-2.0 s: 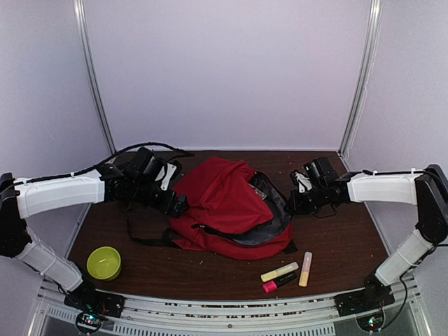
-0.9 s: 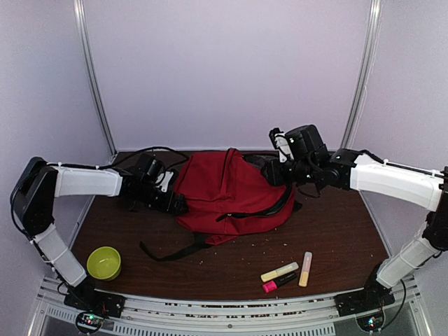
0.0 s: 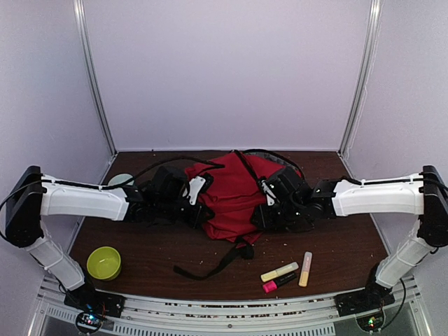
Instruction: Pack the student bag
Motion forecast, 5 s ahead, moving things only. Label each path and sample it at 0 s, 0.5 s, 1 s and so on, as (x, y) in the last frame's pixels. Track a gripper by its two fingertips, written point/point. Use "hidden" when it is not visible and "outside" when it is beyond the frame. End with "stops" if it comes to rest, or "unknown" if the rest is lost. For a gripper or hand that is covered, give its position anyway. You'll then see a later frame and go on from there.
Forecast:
red backpack: (242, 195) (243, 195) (244, 195) (239, 196) (219, 202) (214, 205) (215, 205) (215, 205) (213, 211) (210, 216) (209, 218)
left gripper: (211, 217)/(214, 213) (216, 215)/(218, 212) (216, 215)/(218, 212) (202, 213)/(205, 209) (167, 209)/(169, 206) (222, 221)/(228, 216) (253, 236)/(258, 231) (248, 244)/(251, 239) (224, 256)/(228, 252) (198, 262)/(203, 256) (161, 261)/(168, 255)
right gripper: (251, 220)/(253, 223) (259, 210)/(262, 214) (272, 206)/(275, 209) (281, 198)/(284, 202) (279, 208)/(282, 211) (279, 211)/(282, 215) (280, 211)/(283, 214) (278, 200)/(281, 203) (279, 184)/(282, 188) (270, 193)/(273, 196) (260, 205)/(263, 208)

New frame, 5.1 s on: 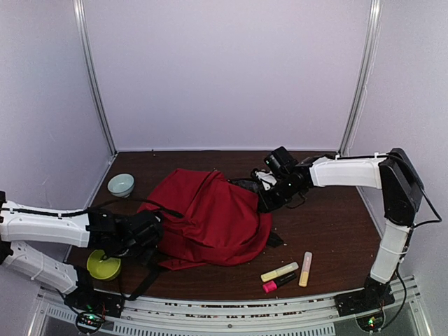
red backpack: (209, 218) (207, 227) (206, 230) (206, 229) (206, 227) (206, 224) (206, 223) (206, 225) stops
left gripper: (154, 260)/(161, 253) (166, 219)/(171, 214) (186, 230)/(190, 225) (211, 276)/(215, 272) (218, 291)/(222, 287) (211, 284)/(215, 281) (210, 283)/(214, 279) (219, 291)/(223, 287) (224, 297)/(228, 293) stops
right gripper: (258, 207)/(261, 211) (236, 239)/(240, 243) (234, 253)/(239, 258) (247, 255)/(250, 259) (252, 245)/(255, 248) (251, 226)/(255, 229) (252, 221)/(255, 224) (254, 242)/(258, 245) (255, 256)/(260, 259) (259, 252)/(263, 255) (272, 236)/(275, 240)

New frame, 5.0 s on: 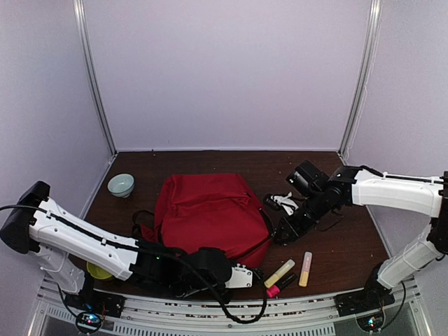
red backpack: (209, 227) (209, 225) (205, 225) (207, 230) (207, 230) (207, 230) (209, 230) (217, 225) (237, 202) (231, 201) (225, 202)
left gripper: (222, 295)/(226, 292) (219, 295)/(223, 292) (210, 294)/(214, 291) (210, 267)/(230, 255) (157, 214)/(173, 191) (156, 214)/(167, 199) (176, 212)/(186, 204) (193, 213)/(198, 209) (215, 235)/(232, 229) (162, 198)/(191, 180) (175, 188)/(201, 179)
right gripper: (272, 236)/(275, 239) (268, 206)/(272, 210) (258, 200)/(262, 204) (272, 177)/(280, 182) (261, 158)/(270, 166) (252, 181)/(264, 188) (254, 206)/(261, 215) (252, 196)/(255, 200) (237, 149)/(239, 152) (224, 146)/(228, 151) (221, 148)/(225, 152)

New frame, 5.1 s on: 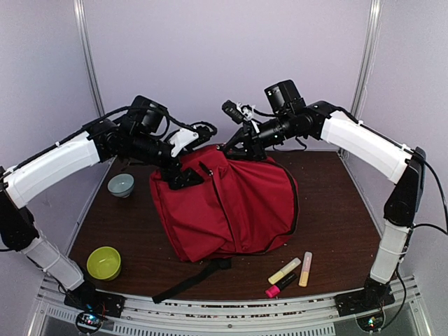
red backpack: (225, 202) (214, 199) (198, 194) (204, 193) (208, 194) (209, 195) (209, 196) (209, 197) (209, 200) (210, 203) (210, 204)
left gripper: (179, 188)/(204, 181) (183, 173)/(188, 170) (179, 165)/(184, 162) (189, 165)/(193, 162) (191, 166)/(195, 162) (192, 168)/(196, 165) (196, 168)/(200, 164) (199, 170)/(202, 167) (204, 176)/(212, 172) (210, 181)/(223, 177) (218, 172)/(223, 169)
right gripper: (221, 148)/(225, 152) (206, 133)/(209, 139) (226, 123)/(227, 127) (211, 149)/(211, 156) (223, 142)/(219, 160) (206, 155)/(205, 166) (207, 168)/(208, 174) (209, 176)/(211, 181) (212, 183)/(213, 187) (214, 191)/(216, 195) (217, 195)/(219, 198)

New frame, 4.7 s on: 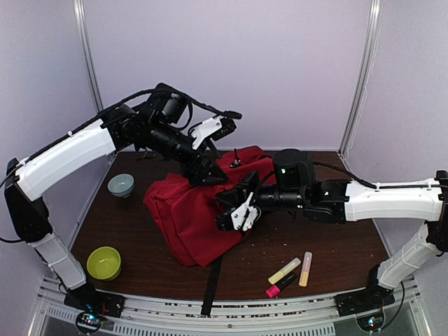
red backpack: (210, 204) (210, 202) (209, 200) (207, 200) (203, 200) (201, 199) (201, 199) (203, 206) (206, 220) (209, 233) (213, 237)
left gripper: (214, 184)/(228, 179) (215, 167)/(219, 164) (204, 160)/(208, 156) (194, 157)/(198, 154) (189, 156)/(193, 153) (187, 156)/(190, 153) (187, 157)/(190, 154) (184, 157)/(190, 153) (178, 157)/(188, 151) (172, 157)/(187, 148) (182, 170)/(197, 160)
right gripper: (216, 195)/(218, 198) (218, 198)/(220, 202) (226, 219)/(228, 222) (230, 238)/(232, 241) (230, 224)/(227, 236) (226, 196)/(218, 219) (225, 193)/(229, 219) (221, 196)/(230, 218) (215, 203)/(221, 217) (209, 210)/(212, 216) (228, 200)/(234, 207)

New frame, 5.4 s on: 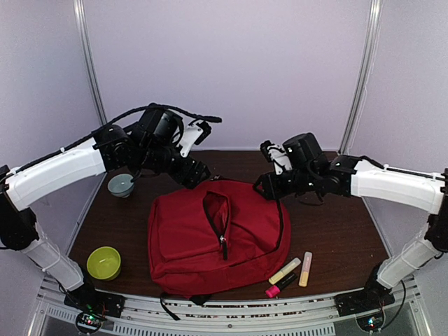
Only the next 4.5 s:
orange highlighter: (305, 270) (305, 270) (305, 272) (305, 274) (304, 275) (304, 276) (309, 266) (270, 224) (225, 198) (217, 211)
left gripper: (195, 186)/(211, 174) (191, 197)/(207, 183) (194, 201)/(210, 187) (195, 203)/(211, 189) (195, 203)/(211, 189) (195, 203)/(211, 189) (195, 203)/(211, 189) (178, 210)/(193, 197) (161, 220)/(175, 207) (160, 225)/(174, 213)
right gripper: (253, 186)/(265, 197) (302, 233)/(309, 243) (302, 252)/(311, 259) (298, 260)/(308, 266) (294, 267)/(306, 272) (296, 271)/(306, 274) (304, 262)/(312, 262) (264, 218)/(271, 219) (218, 190)/(224, 194) (211, 202)/(216, 207)

